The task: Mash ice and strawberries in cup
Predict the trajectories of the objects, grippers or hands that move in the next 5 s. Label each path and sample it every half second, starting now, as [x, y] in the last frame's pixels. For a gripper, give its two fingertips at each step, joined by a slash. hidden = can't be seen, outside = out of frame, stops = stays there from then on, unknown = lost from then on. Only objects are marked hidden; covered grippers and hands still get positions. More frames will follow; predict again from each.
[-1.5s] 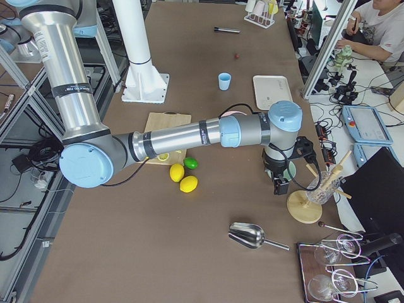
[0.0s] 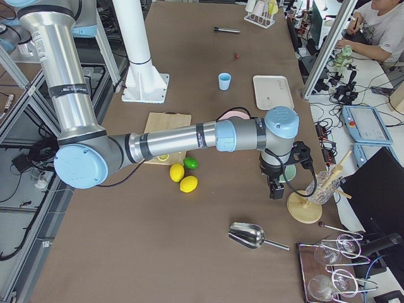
clear ice cube: hidden hidden [227, 131] [227, 131] [227, 131] [227, 131] [227, 131] [227, 131] [227, 130] [227, 127] [230, 114]
robot's right gripper: [265, 174]/[273, 196] [266, 164]/[274, 185] [256, 118]/[260, 135] [237, 109]/[242, 122] [229, 112]/[238, 123] [230, 120]/[240, 131] [228, 123]/[237, 134] [225, 125]/[234, 135] [224, 127]/[233, 137] [226, 128]/[232, 135] [227, 128]/[233, 134]

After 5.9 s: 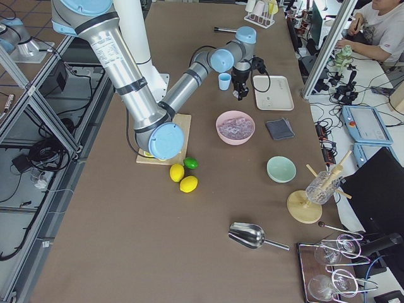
clear ice cube: [235, 93] [233, 87] [230, 81] [227, 74] [226, 76] hidden hidden hidden hidden hidden hidden
robot's right gripper: [235, 94]/[239, 101] [235, 66]/[236, 72] [234, 66]/[235, 71] [228, 70]/[229, 75] [227, 71]/[227, 76] [229, 67]/[231, 76] [242, 66]/[246, 77] [239, 103]/[251, 112] [233, 122]/[246, 130] [232, 127]/[243, 135] [230, 125]/[242, 133]

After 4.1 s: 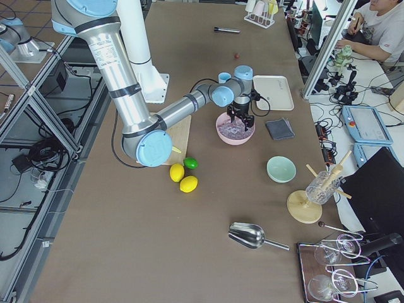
clear ice cube: [232, 128] [232, 128] [232, 128] [232, 128] [233, 123] [235, 118] [236, 105] [234, 91] [231, 77] [230, 71] [228, 72]
robot's right gripper: [233, 125]/[245, 132] [231, 127]/[243, 134] [230, 126]/[241, 133] [229, 127]/[238, 134] [229, 127]/[238, 133] [231, 126]/[238, 131] [235, 102]/[241, 107] [236, 71]/[239, 76] [234, 69]/[236, 74] [230, 71]/[232, 75] [229, 72]/[231, 77]

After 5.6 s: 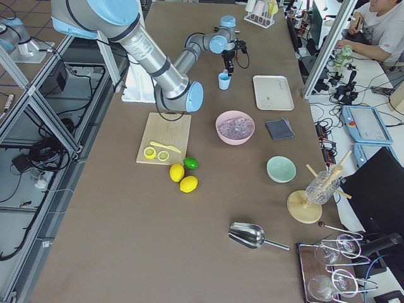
red strawberry: [237, 56] [237, 56] [237, 56] [237, 56] [237, 56] [237, 56] [237, 56] [237, 55] [236, 55] [236, 54] [226, 67]
robot's left gripper: outside outside outside [246, 3]/[243, 9] [244, 24]/[239, 31] [240, 44]/[236, 50] [239, 54]/[235, 60] [239, 55]/[237, 59] [240, 56]/[239, 58] [238, 54]/[238, 56] [226, 68]/[226, 70]
robot's right gripper: [227, 72]/[229, 76] [226, 71]/[230, 77] [234, 68]/[239, 78] [263, 98]/[273, 111] [257, 148]/[272, 165] [234, 181]/[249, 200] [232, 188]/[247, 206] [231, 189]/[247, 207] [231, 190]/[246, 208] [230, 190]/[245, 209] [228, 191]/[243, 210]

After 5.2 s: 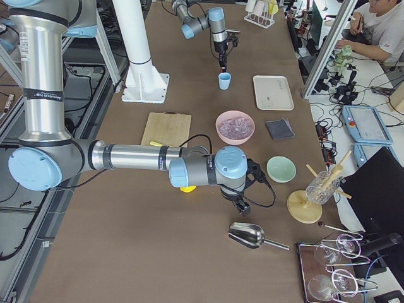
robot's left gripper: [225, 71]/[224, 73] [224, 74]/[223, 76] [226, 71]/[224, 76] [239, 52]/[239, 58] [251, 25]/[251, 32] [245, 18]/[245, 24] [236, 22]/[236, 27] [235, 28]/[234, 33] [232, 30]/[231, 36] [232, 32]/[231, 36] [235, 33]/[234, 34]
robot's right gripper: [226, 192]/[240, 211] [218, 193]/[232, 212] [213, 197]/[227, 216] [214, 199]/[228, 218] [217, 194]/[232, 212] [221, 184]/[237, 201] [222, 178]/[239, 194] [220, 176]/[236, 192] [220, 176]/[236, 192] [219, 177]/[236, 193] [217, 179]/[233, 195]

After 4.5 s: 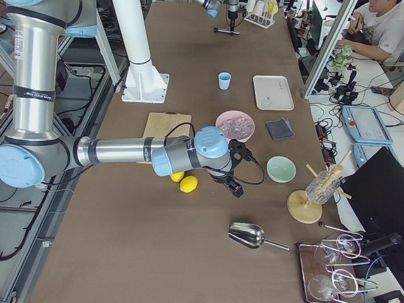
steel muddler with black tip: [227, 31] [234, 30] [242, 30] [246, 32] [240, 41] [234, 51] [231, 58] [238, 59] [237, 63] [237, 66] [242, 61]
robot's left gripper: [232, 32]/[231, 36] [235, 33]/[234, 34] [247, 30]/[247, 31] [256, 31]/[256, 33] [255, 37]/[254, 38] [240, 49]/[239, 51] [238, 53]/[237, 55] [245, 54]/[243, 57] [246, 58]/[245, 61] [244, 62]/[243, 65] [254, 53]/[253, 55]
robot's right gripper: [219, 177]/[236, 193] [217, 179]/[233, 195] [219, 180]/[236, 196] [221, 186]/[236, 203] [218, 194]/[231, 213] [215, 199]/[227, 219] [216, 205]/[228, 226] [217, 207]/[229, 227] [218, 207]/[229, 227] [219, 206]/[231, 226] [222, 205]/[234, 225]

